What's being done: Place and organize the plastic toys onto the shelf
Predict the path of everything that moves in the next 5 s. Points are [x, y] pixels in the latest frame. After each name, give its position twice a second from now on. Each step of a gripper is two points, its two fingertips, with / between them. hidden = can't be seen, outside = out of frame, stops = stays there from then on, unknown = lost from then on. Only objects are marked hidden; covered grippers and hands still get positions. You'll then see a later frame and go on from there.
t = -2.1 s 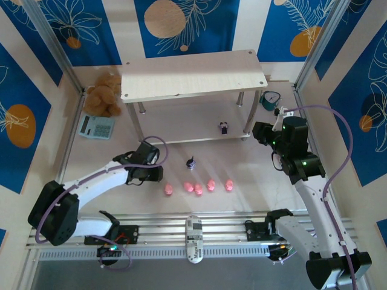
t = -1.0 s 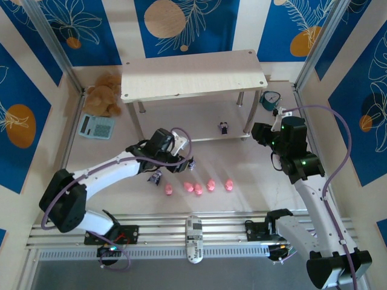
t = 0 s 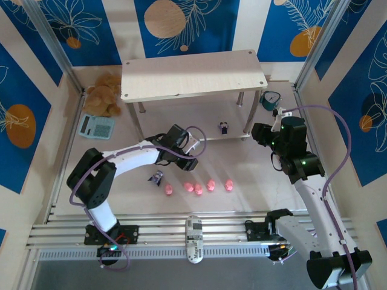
robot's left gripper: [187, 158]/[195, 165] [187, 162]/[195, 168] [189, 162]/[195, 167] [188, 158]/[192, 162] [194, 132]/[198, 137] [196, 130]/[200, 136] [194, 130]/[198, 136] [192, 128]/[198, 136] [190, 127]/[197, 136] [187, 125]/[195, 135] [186, 128]/[194, 139]

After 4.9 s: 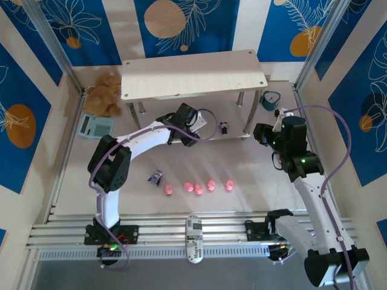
robot's left gripper: [186, 128]/[194, 138] [185, 128]/[193, 138] [185, 128]/[192, 138] [181, 125]/[189, 135] [180, 125]/[189, 135] [174, 124]/[183, 134] [154, 142]/[165, 149] [133, 186]/[145, 183] [141, 193]/[146, 190] [144, 194]/[151, 190] [143, 191]/[152, 186]
robot's right gripper: [259, 126]/[268, 128] [259, 126]/[268, 128] [259, 126]/[268, 128] [259, 126]/[268, 128] [259, 126]/[268, 128] [259, 126]/[268, 128] [251, 136]/[260, 137] [207, 169]/[214, 166] [179, 178]/[184, 175] [163, 172]/[165, 170] [157, 171]/[159, 170]

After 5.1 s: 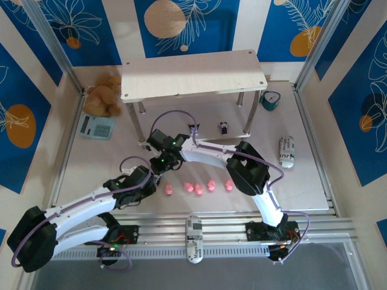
dark purple pointy-eared figurine: [156, 178] [157, 179] [159, 179] [160, 179] [162, 179] stops
robot's left gripper: [142, 191]/[151, 187] [140, 191]/[149, 186] [139, 191]/[149, 186] [139, 191]/[150, 187] [140, 190]/[150, 187] [143, 172]/[154, 169] [135, 165]/[146, 161] [125, 167]/[137, 162] stops
robot's right gripper: [156, 171]/[158, 170] [156, 172]/[159, 171] [159, 173]/[161, 172] [165, 175]/[168, 174] [168, 174]/[174, 172] [167, 181]/[176, 176] [160, 181]/[176, 176] [165, 183]/[178, 177] [172, 182]/[179, 172] [172, 184]/[177, 173] [169, 182]/[173, 171]

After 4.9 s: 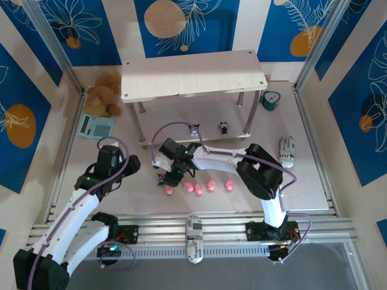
dark purple pointy-eared figurine: [164, 179] [164, 179] [162, 179] [161, 172] [160, 166] hidden hidden hidden hidden [152, 149] hidden
robot's left gripper: [124, 165]/[136, 161] [123, 165]/[134, 160] [123, 166]/[134, 161] [127, 168]/[138, 163] [136, 166]/[145, 161] [142, 161]/[150, 157] [144, 161]/[152, 157] [147, 159]/[152, 157] [147, 154]/[151, 152] [148, 148]/[152, 147] [155, 135]/[159, 137]
robot's right gripper: [169, 181]/[173, 170] [168, 185]/[171, 175] [166, 183]/[167, 177] [166, 182]/[167, 179] [161, 168]/[163, 165] [157, 167]/[159, 164] [153, 165]/[155, 163] [153, 165]/[155, 162] [152, 160]/[154, 158] [155, 160]/[164, 150] [203, 131]/[217, 121]

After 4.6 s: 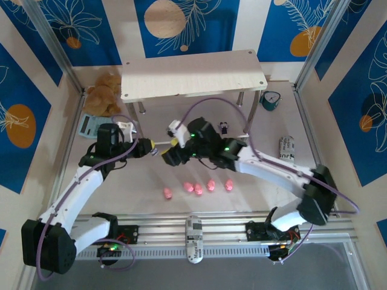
dark purple pointy-eared figurine: [152, 149] hidden hidden hidden hidden hidden hidden hidden hidden hidden [175, 122]
robot's left gripper: [148, 144]/[152, 144] [159, 133]/[163, 136] [167, 128]/[170, 132] [169, 127]/[172, 131] [169, 125]/[172, 130] [167, 126]/[170, 130] [166, 125]/[170, 130] [164, 125]/[170, 133] [162, 123]/[169, 132] stops
robot's right gripper: [163, 154]/[172, 143] [208, 131]/[223, 122] [223, 130]/[239, 122] [231, 130]/[248, 123] [232, 130]/[249, 124] stops

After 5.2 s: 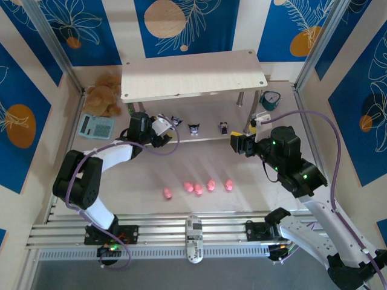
dark purple pointy-eared figurine: [175, 122] [175, 122] [175, 122] [175, 122] [175, 122] [170, 131] [177, 142] [188, 154] [197, 164] stops
robot's left gripper: [160, 123]/[169, 134] [162, 117]/[171, 126] [166, 122]/[175, 130] [170, 119]/[178, 125] [176, 121]/[177, 122] [169, 132]/[170, 133] [174, 143]/[175, 145] [193, 167]/[194, 169] [196, 165]/[197, 167] [196, 165]/[197, 167] [192, 160]/[197, 169]
robot's right gripper: [233, 133]/[250, 127] [233, 133]/[249, 127] [235, 134]/[251, 128] [238, 133]/[254, 128] [241, 132]/[258, 127] [239, 134]/[255, 128] [222, 154]/[232, 149] [201, 161]/[211, 160] [197, 159]/[206, 161] [194, 160]/[198, 162] [191, 159]/[195, 160]

